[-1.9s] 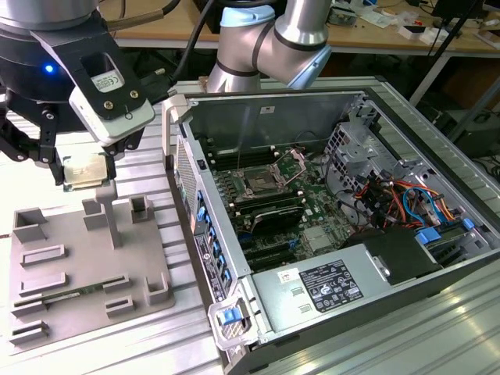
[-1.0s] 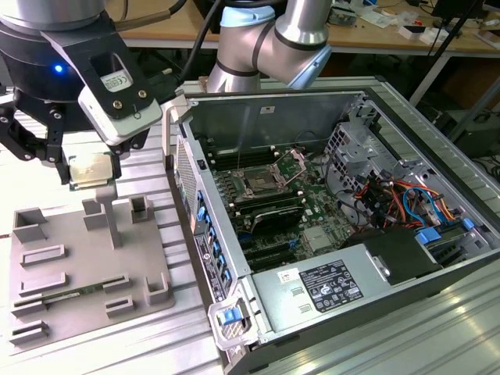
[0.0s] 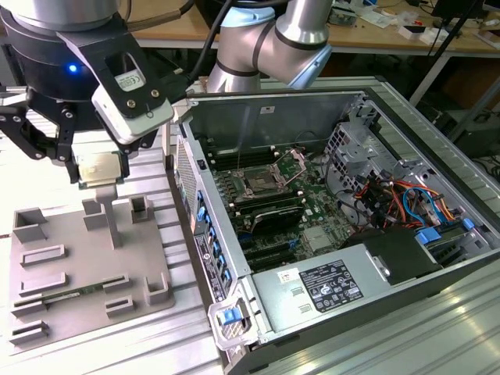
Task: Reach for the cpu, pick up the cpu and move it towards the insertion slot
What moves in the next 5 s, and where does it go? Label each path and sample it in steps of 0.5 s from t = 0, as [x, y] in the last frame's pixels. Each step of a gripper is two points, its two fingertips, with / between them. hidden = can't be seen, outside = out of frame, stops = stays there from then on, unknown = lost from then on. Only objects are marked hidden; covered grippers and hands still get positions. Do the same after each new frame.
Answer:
square silver CPU chip: [100, 170] [104, 170] [112, 169] [122, 167] [125, 167] [129, 166] [133, 166] [135, 166] [137, 166] [139, 165] [141, 165]
gripper: [123, 174]/[81, 180] [127, 174]/[85, 180] [136, 173]/[95, 178] [143, 172]/[103, 177] [146, 171]/[105, 177] [149, 171]/[108, 176] [153, 170]/[114, 176] [155, 170]/[116, 175] [157, 170]/[117, 175] [159, 170]/[120, 175] [161, 169]/[122, 175]

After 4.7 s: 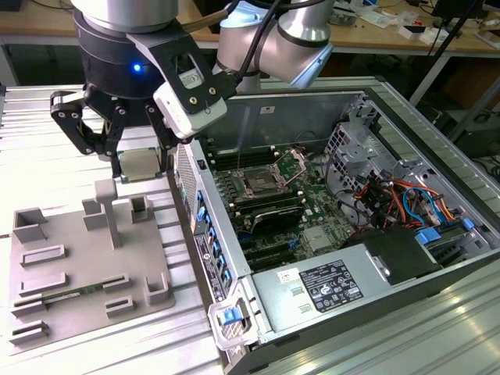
square silver CPU chip: [140, 165] [142, 165] [145, 165] [149, 164] [152, 164] [155, 163] [156, 163] [158, 163] [161, 163] [164, 163] [167, 162]
gripper: [160, 169]/[120, 175] [162, 169]/[123, 175] [164, 169]/[125, 174] [168, 168]/[130, 174] [172, 168]/[134, 173] [174, 168]/[137, 173] [175, 168]/[137, 173] [175, 168]/[137, 173] [177, 167]/[139, 173] [181, 167]/[144, 172] [185, 166]/[148, 171]

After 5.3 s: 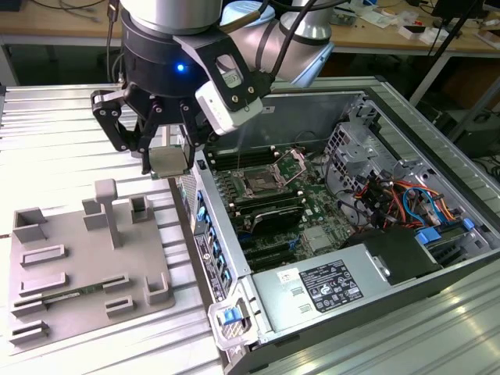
square silver CPU chip: [169, 162] [169, 162] [170, 162] [175, 162] [179, 162] [183, 162] [187, 162] [192, 162] [198, 161] [207, 160] [217, 159]
gripper: [185, 166]/[149, 171] [186, 166]/[149, 171] [187, 166]/[150, 171] [189, 166]/[152, 171] [194, 166]/[158, 171] [199, 166]/[163, 171] [204, 166]/[169, 171] [206, 166]/[171, 171] [211, 166]/[177, 171] [221, 165]/[188, 169] [231, 163]/[199, 167]

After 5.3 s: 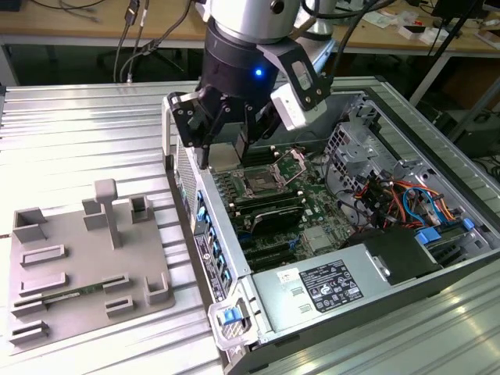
square silver CPU chip: [223, 158] [233, 157] [240, 156] [251, 154] [261, 150] [270, 146] [275, 143] [280, 139] [285, 136] [287, 134] [286, 132]
gripper: [237, 162]/[205, 166] [244, 161]/[213, 165] [252, 160]/[222, 164] [261, 158]/[232, 162] [271, 154]/[243, 158] [278, 150]/[251, 153] [283, 145]/[257, 149] [290, 141]/[264, 144] [293, 139]/[269, 141] stops

